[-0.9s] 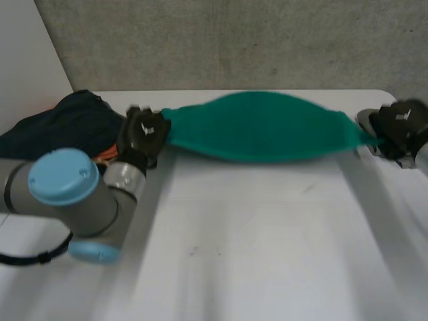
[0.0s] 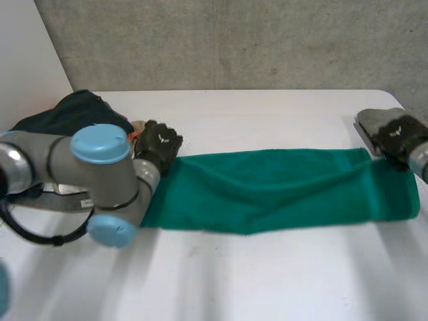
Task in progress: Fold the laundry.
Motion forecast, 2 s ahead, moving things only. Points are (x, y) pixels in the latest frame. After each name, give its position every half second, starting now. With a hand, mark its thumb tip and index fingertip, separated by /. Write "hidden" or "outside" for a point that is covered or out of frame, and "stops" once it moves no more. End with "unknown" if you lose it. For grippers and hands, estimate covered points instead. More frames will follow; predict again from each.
green towel: (278, 191) (265, 181) (265, 181) (273, 183) (301, 193)
left robot hand: (173, 157)/(180, 142) (176, 120)/(181, 106) (163, 169)/(173, 102) (161, 175)/(172, 108) (150, 177)/(160, 107)
right robot hand: (388, 160)/(376, 147) (370, 119)/(362, 102) (399, 210)/(377, 160) (423, 192)/(411, 171) (372, 139)/(354, 115)

